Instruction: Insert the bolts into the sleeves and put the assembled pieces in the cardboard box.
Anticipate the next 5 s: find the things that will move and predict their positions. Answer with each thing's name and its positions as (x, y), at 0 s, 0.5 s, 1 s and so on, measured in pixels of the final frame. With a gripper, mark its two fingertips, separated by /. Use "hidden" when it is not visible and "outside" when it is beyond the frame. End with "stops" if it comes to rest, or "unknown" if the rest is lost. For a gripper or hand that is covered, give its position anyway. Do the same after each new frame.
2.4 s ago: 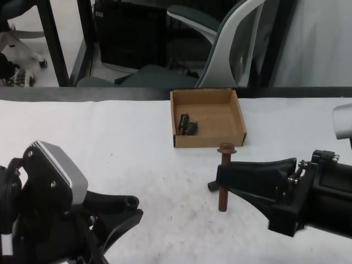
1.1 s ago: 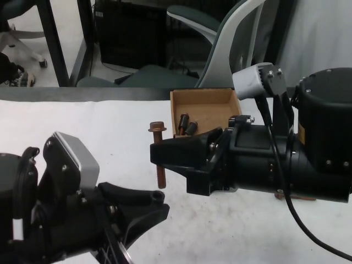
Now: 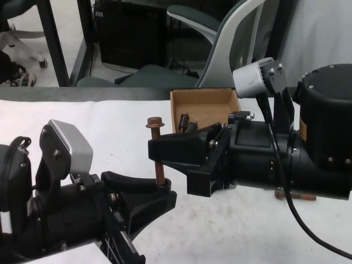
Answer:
rusty bolt: (157, 152) (158, 151) (158, 150) (159, 147) (163, 163) (171, 157) (189, 133) (193, 120) (196, 113) (189, 112) (185, 117)
black sleeve: (163, 190) (164, 181) (164, 172) (163, 163) (160, 153) (168, 147) (188, 122) (192, 111) (195, 105) (189, 104) (185, 109)
left gripper: (167, 186)/(174, 199) (168, 178)/(174, 189) (169, 170)/(175, 179) (169, 162)/(175, 170) (165, 154)/(170, 160) (176, 146)/(181, 152) (193, 119)/(197, 126) (194, 109)/(199, 115) (196, 103)/(202, 109) (187, 103)/(194, 107) (182, 110)/(190, 112)
right gripper: (149, 151)/(152, 145) (150, 151)/(153, 144) (150, 150)/(153, 143) (153, 147)/(159, 139) (172, 160)/(190, 143) (231, 201)/(236, 191) (311, 223)/(315, 215) (291, 219)/(292, 212) (280, 211)/(277, 204) (294, 183)/(291, 177) (298, 179)/(290, 170)

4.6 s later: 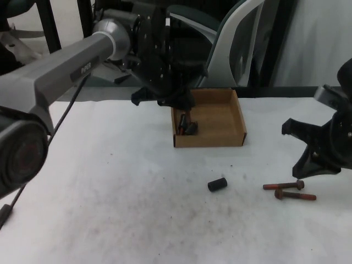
rusty bolt: (188, 112) (185, 118) (183, 123) (183, 123) (183, 124) (184, 125) (196, 134) stops
black sleeve: (187, 103) (184, 111) (183, 117) (183, 117) (183, 118) (184, 119) (200, 133) stops
rusty bolt: (295, 196) (295, 196) (295, 196) (295, 196) (295, 196) (295, 196) (294, 195) (296, 198) (297, 202) (299, 206) (299, 206)
left gripper: (185, 103)/(193, 106) (182, 112)/(190, 114) (179, 120)/(188, 121) (179, 120)/(188, 121) (179, 121)/(188, 121) (180, 123)/(189, 123) (179, 128)/(197, 124) (177, 118)/(194, 115) (175, 109)/(191, 106) (173, 99)/(188, 97) (174, 98)/(190, 96)
right gripper: (296, 178)/(293, 171) (297, 181)/(287, 170) (295, 186)/(276, 168) (297, 181)/(280, 162) (299, 192)/(281, 173) (301, 195)/(283, 178) (289, 191)/(274, 172) (288, 193)/(275, 175) (287, 196)/(275, 177) (287, 199)/(276, 180) (287, 198)/(277, 181)

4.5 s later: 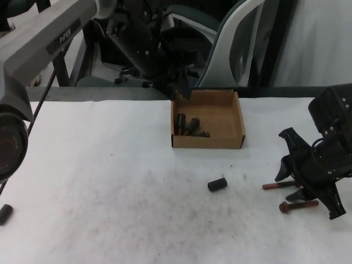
rusty bolt: (283, 185) (283, 185) (284, 185) (285, 188) (299, 183) (316, 165) (330, 155) (346, 155) (342, 160) (338, 170) (335, 177)
left gripper: (173, 99)/(188, 97) (174, 98)/(190, 96) (176, 98)/(192, 96) (179, 97)/(195, 95) (189, 110)/(205, 109) (204, 132)/(219, 132) (200, 132)/(214, 136) (209, 138)/(222, 146) (209, 160)/(222, 168) (209, 174)/(222, 184) (215, 171)/(225, 184)
right gripper: (287, 199)/(276, 180) (287, 198)/(277, 181) (287, 198)/(277, 181) (291, 197)/(283, 184) (302, 184)/(297, 177) (318, 164)/(314, 157) (334, 151)/(329, 144) (349, 146)/(345, 139) (341, 156)/(339, 148) (333, 168)/(335, 158) (328, 174)/(331, 165)

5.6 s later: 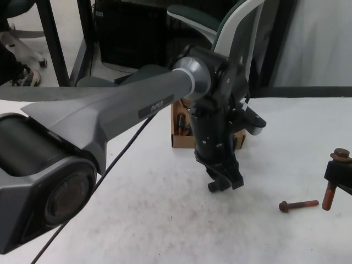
rusty bolt: (334, 179) (334, 179) (335, 183) (342, 197) (351, 216) (324, 200) (256, 145) (202, 114) (177, 121) (169, 128) (166, 128)
black sleeve: (217, 185) (218, 185) (229, 184) (238, 183) hidden (193, 181) (169, 172) (160, 170) (168, 171) (169, 165) (169, 163)
left gripper: (213, 177)/(222, 190) (210, 182)/(216, 192) (224, 184)/(229, 193) (238, 184)/(243, 192) (228, 185)/(233, 194) (194, 184)/(201, 195) (171, 174)/(177, 185) (161, 171)/(167, 183) (169, 173)/(174, 185) (170, 167)/(176, 179) (170, 165)/(175, 177)
right gripper: (326, 176)/(329, 167) (326, 176)/(329, 167) (326, 180)/(329, 171) (327, 183)/(329, 174) outside outside outside (192, 107)/(195, 99) (166, 114)/(169, 106) (158, 121)/(160, 113) (155, 121)/(157, 113)

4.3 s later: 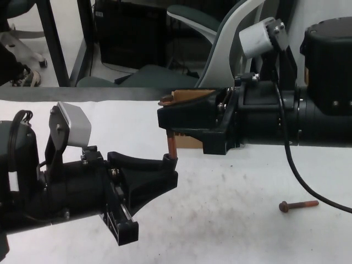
rusty bolt: (170, 128) (167, 128) (164, 129) (163, 127) (168, 121) (171, 119) (170, 120) (166, 122) (164, 113) (163, 105) (162, 110)
black sleeve: (169, 166) (169, 164) (169, 162) (169, 161) (170, 165) (170, 162) (170, 162) (168, 156) (165, 143) (164, 134) (163, 129)
left gripper: (170, 168)/(176, 179) (170, 166)/(176, 177) (170, 164)/(175, 175) (170, 163)/(175, 175) (171, 168)/(176, 180) (171, 165)/(177, 176) (171, 164)/(177, 176) (170, 159)/(176, 169) (170, 146)/(176, 155) (170, 138)/(176, 145) (169, 133)/(176, 140)
right gripper: (159, 121)/(162, 113) (156, 121)/(159, 113) (153, 121)/(155, 113) (151, 120)/(154, 112) (156, 115)/(159, 107) (159, 114)/(162, 106) (158, 115)/(160, 107) (154, 117)/(157, 109) (154, 107)/(156, 99) (152, 99)/(155, 91) (151, 103)/(154, 96)

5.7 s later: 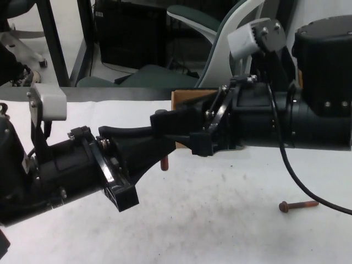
rusty bolt: (163, 140) (152, 122) (170, 105) (185, 87) (189, 93) (194, 107) (203, 112) (200, 119) (201, 123) (202, 127) (202, 127)
black sleeve: (162, 131) (153, 112) (173, 95) (188, 79) (193, 87) (198, 103) (207, 107) (205, 114) (206, 119) (207, 124) (207, 124)
left gripper: (168, 134)/(174, 142) (158, 117)/(163, 123) (176, 98)/(181, 105) (189, 80)/(193, 87) (192, 90)/(196, 97) (195, 105)/(199, 112) (203, 108)/(207, 114) (199, 113)/(206, 118) (194, 113)/(204, 114) (189, 113)/(202, 111) (187, 92)/(201, 90)
right gripper: (152, 127)/(176, 111) (245, 162)/(252, 151) (288, 207)/(288, 197) (322, 230)/(317, 220) (320, 230)/(317, 221) (315, 208)/(313, 199) (315, 200)/(311, 191) (307, 209)/(304, 196) (300, 220)/(298, 199) (293, 231)/(291, 203) (292, 224)/(291, 198)

